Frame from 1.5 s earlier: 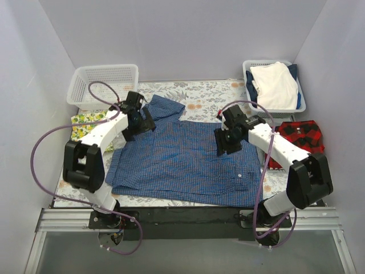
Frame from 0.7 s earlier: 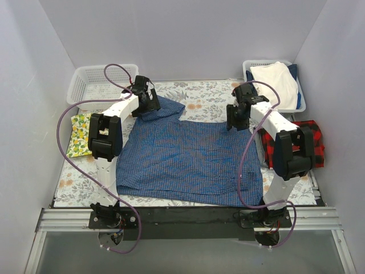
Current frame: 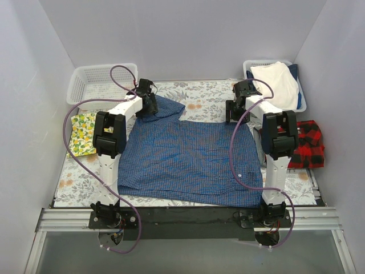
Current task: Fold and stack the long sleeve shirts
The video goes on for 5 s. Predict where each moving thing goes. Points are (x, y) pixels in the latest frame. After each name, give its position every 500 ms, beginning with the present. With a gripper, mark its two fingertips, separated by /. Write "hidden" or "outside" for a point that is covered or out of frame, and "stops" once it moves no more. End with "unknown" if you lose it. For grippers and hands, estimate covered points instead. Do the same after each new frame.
blue checked shirt: (184, 158) (184, 158) (184, 158) (185, 157) (185, 160) (186, 165) (186, 170) stops
robot's left gripper: (143, 116)/(153, 113) (149, 115)/(150, 114) (147, 116)/(148, 116) (141, 113)/(142, 112) (139, 125)/(141, 125) (134, 127)/(135, 127) (132, 143)/(134, 143) (130, 163)/(136, 160) (123, 159)/(137, 151) (126, 159)/(141, 151) (125, 164)/(140, 156)
robot's right gripper: (229, 123)/(241, 123) (236, 122)/(236, 122) (235, 118)/(235, 118) (236, 118)/(236, 118) (240, 124)/(240, 124) (236, 143)/(236, 143) (240, 151)/(240, 151) (239, 163)/(244, 164) (238, 157)/(246, 158) (235, 165)/(239, 165) (245, 171)/(246, 171)

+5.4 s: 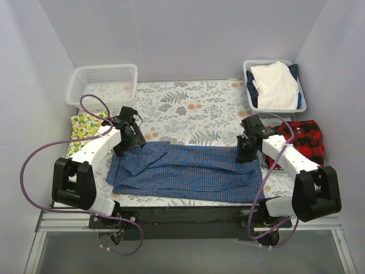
blue checked shirt: (186, 172) (186, 167) (186, 161) stops
robot's left gripper: (124, 155)/(140, 147) (126, 159)/(140, 150) (122, 147)/(137, 138) (127, 147)/(142, 138) (122, 147)/(138, 137) (106, 148)/(118, 133) (108, 155)/(118, 139) (109, 157)/(119, 141) (110, 156)/(119, 140) (109, 158)/(118, 142) (108, 160)/(116, 143)
robot's right gripper: (237, 161)/(240, 162) (229, 146)/(232, 146) (225, 135)/(228, 135) (173, 118)/(179, 118) (157, 140)/(163, 138) (149, 144)/(155, 138) (139, 157)/(144, 149) (138, 160)/(143, 152) (137, 158)/(141, 148) (133, 160)/(138, 150) (139, 150)/(139, 150)

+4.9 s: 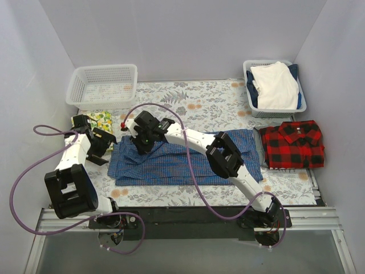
blue checked shirt: (186, 159) (182, 155) (178, 147) (178, 144) (180, 150) (184, 157) stops
robot's left gripper: (108, 161)/(116, 144) (108, 158)/(117, 141) (112, 156)/(123, 141) (112, 153)/(123, 138) (109, 143)/(119, 128) (110, 137)/(120, 123) (133, 148)/(144, 135) (129, 152)/(140, 140) (127, 152)/(139, 140) (126, 135)/(137, 123) (141, 140)/(152, 129)
robot's right gripper: (140, 153)/(140, 153) (136, 113)/(136, 113) (148, 76)/(148, 76) (158, 56)/(158, 56) (162, 84)/(162, 84) (136, 133)/(136, 133) (148, 132)/(148, 132) (170, 121)/(170, 121) (193, 124)/(193, 124) (206, 134)/(206, 134) (199, 145)/(204, 144)

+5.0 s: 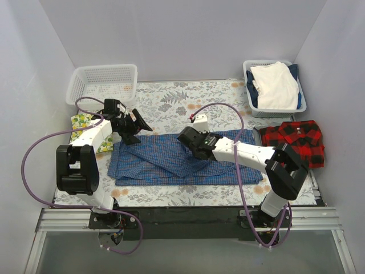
robot's left gripper: (140, 141)/(152, 130) (147, 141)/(158, 131) (148, 153)/(160, 143) (148, 153)/(160, 144) (148, 153)/(159, 143) (148, 153)/(160, 143) (147, 153)/(159, 143) (147, 152)/(159, 143) (147, 153)/(159, 143) (147, 152)/(159, 143) (143, 142)/(156, 133)
robot's right gripper: (204, 144)/(205, 144) (202, 138)/(212, 137) (207, 146)/(212, 145) (209, 150)/(209, 150) (222, 145)/(222, 145) (233, 161)/(233, 161) (232, 150)/(239, 151) (228, 149)/(235, 150) (231, 153)/(231, 153) (234, 141)/(234, 141) (238, 143)/(238, 143)

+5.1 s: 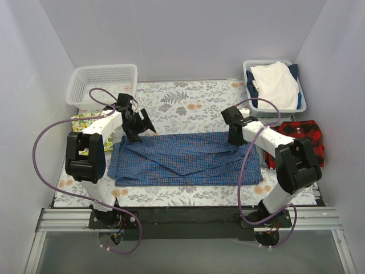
blue checked shirt: (186, 159) (186, 159) (186, 159) (186, 159) (186, 159) (186, 159) (188, 157) (196, 147) (204, 139) (202, 138) (191, 139)
robot's left gripper: (143, 141)/(156, 132) (142, 138)/(155, 129) (141, 144)/(155, 135) (139, 155)/(152, 147) (136, 146)/(150, 138) (132, 146)/(147, 137) (135, 152)/(149, 143) (156, 123)/(168, 116) (168, 105)/(180, 99) (165, 88)/(179, 82) (152, 109)/(167, 103)
robot's right gripper: (238, 144)/(238, 144) (240, 141)/(240, 141) (240, 136)/(240, 136) (232, 127)/(232, 127) (229, 133)/(235, 134) (223, 127)/(230, 127) (217, 137)/(223, 138) (219, 137)/(225, 137) (224, 137)/(230, 136) (222, 167)/(226, 166) (191, 169)/(194, 166)

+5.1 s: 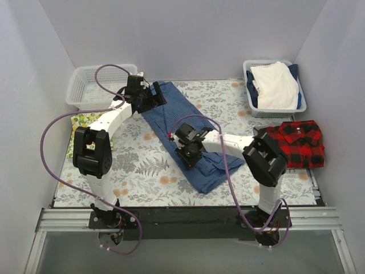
blue checked shirt: (189, 140) (181, 139) (181, 139) (181, 139) (177, 140) (173, 139) stops
robot's left gripper: (151, 108)/(167, 102) (139, 118)/(155, 110) (145, 158)/(160, 149) (147, 166)/(161, 155) (146, 173)/(160, 162) (144, 186)/(157, 175) (148, 191)/(157, 180) (154, 189)/(162, 180) (152, 188)/(155, 185) (152, 185)/(153, 185) (150, 168)/(151, 167)
robot's right gripper: (187, 169)/(191, 166) (184, 152)/(189, 148) (220, 145)/(228, 144) (222, 158)/(227, 159) (214, 170)/(214, 170) (201, 169)/(201, 169) (203, 173)/(212, 174) (208, 177)/(213, 177) (205, 178)/(208, 178) (207, 180)/(207, 180) (202, 164)/(202, 164)

